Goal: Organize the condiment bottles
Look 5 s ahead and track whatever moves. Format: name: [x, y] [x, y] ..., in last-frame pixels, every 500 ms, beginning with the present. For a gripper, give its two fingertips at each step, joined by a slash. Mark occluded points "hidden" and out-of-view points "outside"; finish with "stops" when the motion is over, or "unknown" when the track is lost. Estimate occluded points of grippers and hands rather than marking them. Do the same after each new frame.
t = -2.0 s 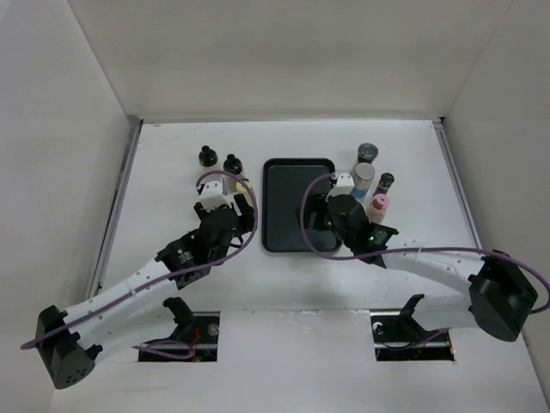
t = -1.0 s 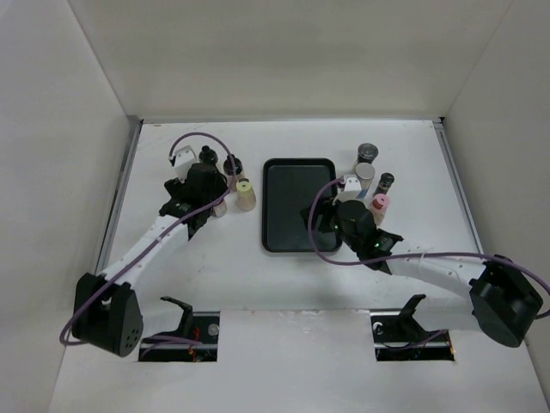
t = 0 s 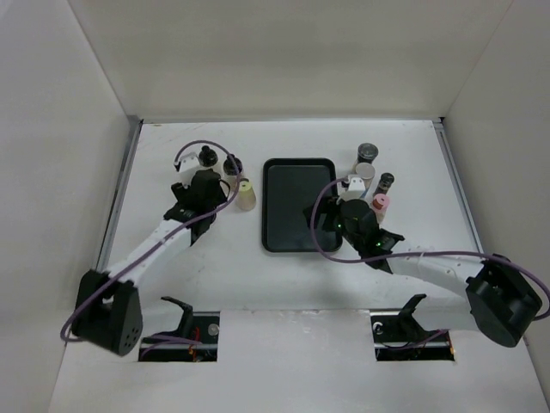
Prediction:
yellow-capped shaker: [245, 194] [245, 194] [245, 194] [245, 194] [245, 194] [245, 194] [245, 194] hidden hidden [278, 187] [278, 187]
robot's left gripper: [195, 199]/[214, 191] [256, 152]/[277, 148] [275, 164]/[293, 163] [270, 161]/[288, 160] [269, 143]/[294, 141] [229, 176]/[252, 172] [235, 188]/[249, 186] [250, 173]/[266, 171] [271, 182]/[285, 183] [265, 179]/[290, 179] [226, 162]/[252, 156]
robot's right gripper: [305, 209]/[327, 208] [323, 205]/[331, 205] [322, 203]/[334, 204] [322, 203]/[335, 204] [325, 202]/[335, 203] [321, 202]/[339, 204] stops

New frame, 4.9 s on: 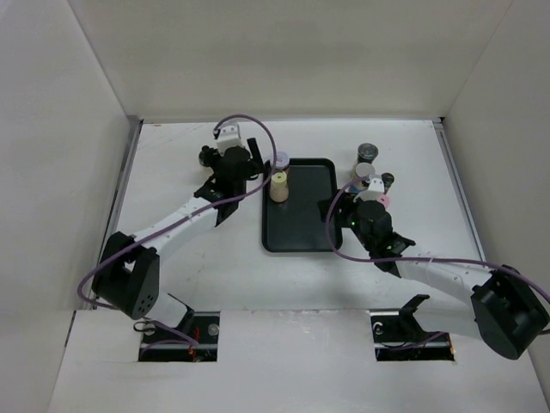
black-capped brown bottle: hidden hidden [235, 172] hidden hidden hidden hidden [300, 166] stops
robot's left gripper: [229, 161]/[255, 156] [222, 171]/[246, 166] [224, 167]/[241, 163] [249, 126]/[270, 123] [300, 150]/[318, 152] [296, 159]/[313, 161] [291, 156]/[314, 158] [280, 131]/[308, 131] [204, 159]/[228, 151] [196, 166]/[217, 158] [198, 162]/[217, 155]
robot's right gripper: [319, 202]/[339, 204] [317, 204]/[339, 206] [317, 204]/[339, 206] [323, 202]/[337, 203] [329, 198]/[346, 200] [331, 198]/[347, 200] [331, 198]/[347, 200] [334, 200]/[341, 201] [321, 206]/[341, 208] [317, 207]/[336, 208] [315, 207]/[335, 208]

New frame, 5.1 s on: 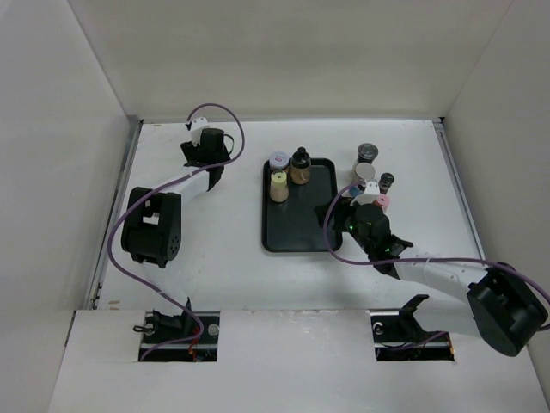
robot's left gripper: [198, 161]/[217, 154] [200, 160]/[216, 154] [244, 127]/[265, 124] [314, 128]/[334, 131] [317, 149]/[335, 152] [317, 157]/[334, 161] [315, 143]/[345, 149] [250, 126]/[285, 121] [202, 225]/[227, 211] [216, 222]/[238, 208] [218, 220]/[239, 206]
robot's right gripper: [315, 207]/[335, 208] [314, 208]/[334, 209] [324, 203]/[331, 204] [327, 200]/[345, 201] [351, 196]/[362, 197] [351, 195]/[365, 197] [355, 194]/[370, 196] [352, 188]/[359, 190] [359, 160]/[387, 170] [354, 172]/[381, 178] [355, 169]/[375, 172]

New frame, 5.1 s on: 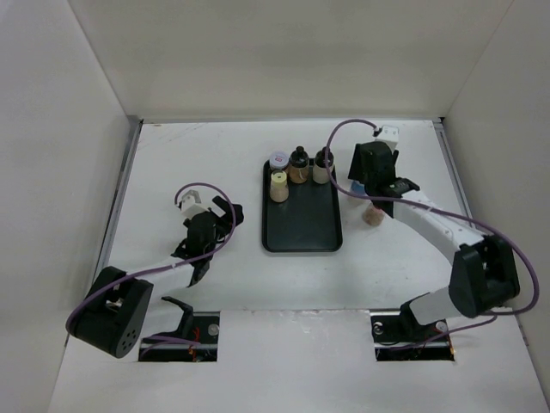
tall shaker with blue label: [361, 182] [335, 176] [306, 177] [300, 177] stops
pink-capped shaker: [376, 210] [376, 210] [376, 210] hidden [376, 210] [376, 209] [356, 204] [322, 195] [322, 190] stops
robot's right gripper: [357, 165]/[377, 169] [304, 167]/[324, 166] [292, 165]/[311, 162] [289, 162]/[315, 159] [374, 174]/[402, 184] [371, 196]/[392, 204] [360, 185]/[375, 189] [318, 182]/[334, 183] [318, 175]/[333, 176] [327, 168]/[351, 170] [360, 146]/[387, 153]

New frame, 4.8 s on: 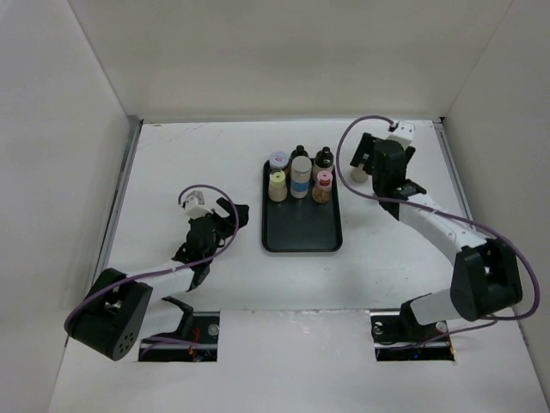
salt grinder with dark clear top: [364, 163] [364, 163] [365, 158] [335, 185] [294, 218] [276, 230] stops
small dark pepper bottle: hidden [383, 187] [383, 187] [383, 187] [383, 187] [383, 187] [383, 187] [383, 187] [379, 185] [352, 201] [326, 226]
robot's right gripper: [360, 151]/[387, 159] [355, 146]/[382, 151] [357, 152]/[376, 155] [339, 157]/[361, 158] [274, 213]/[294, 206] [255, 226]/[281, 216] [332, 166]/[362, 171] [374, 174]/[400, 183] [380, 175]/[391, 180] [343, 186]/[357, 187] [318, 220]/[331, 219]

